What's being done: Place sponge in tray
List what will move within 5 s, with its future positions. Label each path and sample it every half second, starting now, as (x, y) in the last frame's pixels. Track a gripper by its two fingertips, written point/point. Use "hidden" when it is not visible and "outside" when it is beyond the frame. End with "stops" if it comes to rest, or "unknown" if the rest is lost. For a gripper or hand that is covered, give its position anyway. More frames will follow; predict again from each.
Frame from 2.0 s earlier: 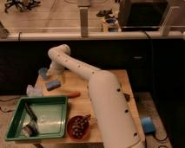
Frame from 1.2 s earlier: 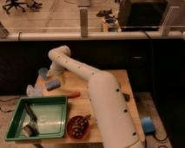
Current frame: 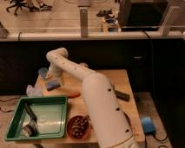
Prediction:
robot's right gripper: (60, 85)/(45, 77) (60, 86)/(44, 78) (60, 86)/(45, 79) (56, 86)/(48, 82) (52, 81)/(51, 81) (53, 80)/(50, 79) (55, 81)/(47, 78) (59, 82)/(44, 75) (59, 82)/(43, 75) (59, 81)/(44, 76) (60, 82)/(43, 75)

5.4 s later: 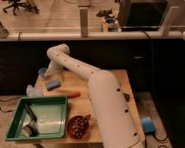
robot's right gripper: (61, 82)/(44, 75) (61, 82)/(44, 75) (61, 83)/(44, 76) (61, 83)/(45, 76) (62, 88)/(48, 79) (63, 89)/(50, 79) (62, 89)/(51, 80) (58, 86)/(54, 83) (55, 86)/(54, 85) (55, 86)/(54, 85) (55, 81)/(54, 80)

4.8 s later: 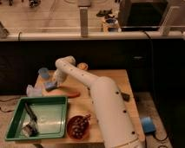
blue sponge: (51, 86) (52, 78) (51, 79) (47, 87) (39, 96) (39, 101) (41, 103) (43, 104) (46, 105) (51, 109) (53, 110)
robot's right gripper: (55, 84)/(54, 84) (58, 77)/(57, 76) (56, 77)/(55, 76) (53, 83)/(52, 83) (44, 90)/(43, 90) (43, 95)/(42, 96) (46, 98)/(45, 98) (49, 99)/(45, 99) (57, 99)/(42, 102) (59, 98)/(39, 102) (60, 97)/(40, 100)

